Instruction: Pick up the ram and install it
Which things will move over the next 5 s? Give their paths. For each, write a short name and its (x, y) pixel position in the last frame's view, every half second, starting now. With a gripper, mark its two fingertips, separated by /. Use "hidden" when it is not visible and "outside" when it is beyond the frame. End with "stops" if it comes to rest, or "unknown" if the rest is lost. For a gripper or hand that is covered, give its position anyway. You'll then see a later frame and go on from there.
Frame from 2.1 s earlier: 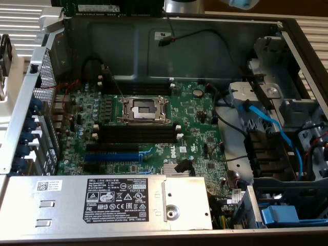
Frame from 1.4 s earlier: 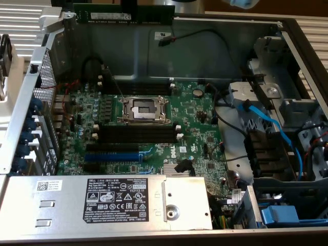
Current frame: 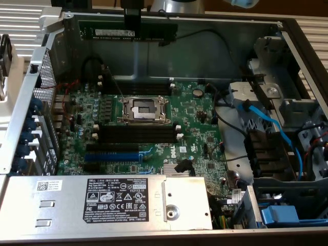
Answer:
green RAM stick: (129, 31) (129, 31) (128, 31) (128, 31) (128, 31) (128, 31) (130, 32) (131, 34) (131, 37) (131, 41) (131, 46)
gripper: (133, 27)/(133, 27) (133, 27)/(133, 27) (133, 27)/(133, 27) (133, 26)/(133, 27) (132, 26)/(132, 27) (134, 27)/(134, 28) (136, 27)/(136, 28) (136, 31)/(136, 32) (136, 33)/(136, 34) (136, 38)/(136, 39) (136, 41)/(136, 42)

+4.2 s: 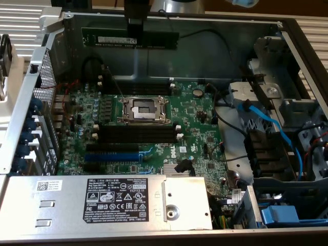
green RAM stick: (131, 38) (131, 43) (131, 48) (131, 53) (132, 58) (134, 63) (136, 67) (139, 71) (141, 73) (142, 78) (142, 84)
gripper: (136, 35)/(136, 36) (136, 40)/(136, 41) (136, 43)/(136, 44) (136, 49)/(136, 50) (137, 57)/(137, 57) (142, 62)/(142, 63) (142, 66)/(142, 67) (144, 68)/(144, 68) (146, 69)/(146, 70) (147, 74)/(147, 75) (147, 79)/(147, 80)

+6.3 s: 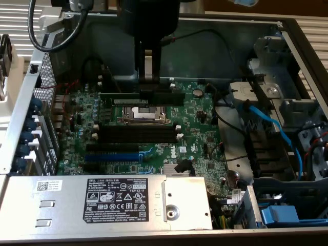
green RAM stick: (142, 99) (142, 106) (141, 111) (140, 113) (139, 115) (138, 117) (138, 117) (138, 118) (138, 119) stops
gripper: (147, 96)/(147, 96) (147, 100)/(147, 101) (147, 109)/(147, 110) (143, 115)/(143, 116) (143, 114)/(143, 115) (143, 114)/(143, 115) (143, 114)/(143, 115) (143, 115)/(143, 116) (143, 115)/(143, 116) (143, 117)/(143, 118) (143, 119)/(143, 120)

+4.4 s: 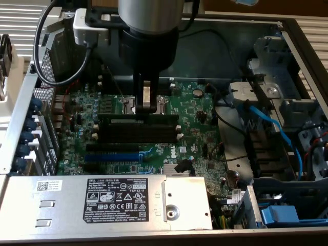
gripper: (143, 117)/(143, 118) (143, 118)/(143, 119) (143, 120)/(143, 120) (143, 120)/(143, 121) (143, 121)/(143, 122) (143, 122)/(143, 122) (143, 122)/(143, 123) stops

